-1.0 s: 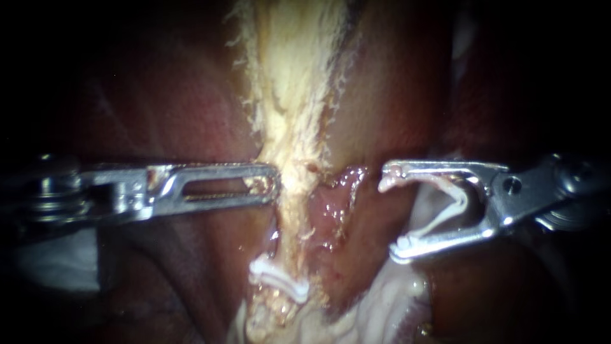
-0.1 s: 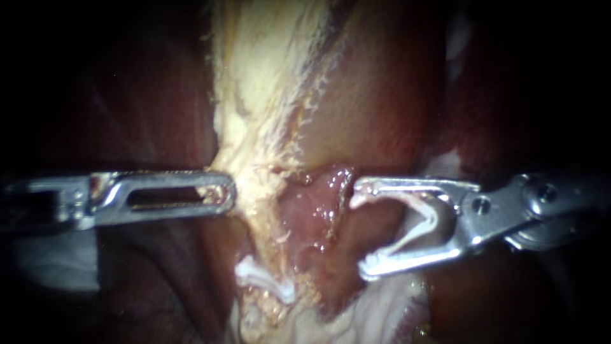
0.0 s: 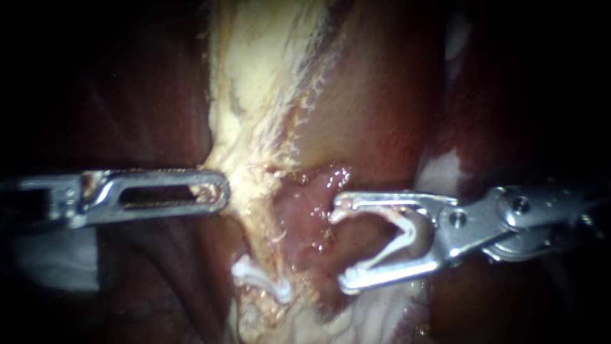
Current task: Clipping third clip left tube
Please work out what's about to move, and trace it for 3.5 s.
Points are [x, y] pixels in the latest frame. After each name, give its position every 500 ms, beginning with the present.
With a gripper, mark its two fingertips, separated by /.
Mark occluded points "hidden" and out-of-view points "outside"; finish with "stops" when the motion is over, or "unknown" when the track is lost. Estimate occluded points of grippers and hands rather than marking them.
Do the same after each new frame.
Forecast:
white surgical clip: [380, 238] [311, 257] [288, 257] [272, 265] [256, 273] [236, 284] [232, 253] [233, 242]
white locked clip: [262, 279] [258, 278] [249, 278] [247, 282] [245, 286] [240, 290] [250, 281] [253, 279]
right gripper: [335, 203]/[341, 285] [275, 227]/[280, 298] [257, 227]/[260, 293] [239, 237]/[244, 303] [222, 247]/[228, 312] [199, 257]/[209, 326] [194, 229]/[200, 290] [195, 226]/[198, 270]

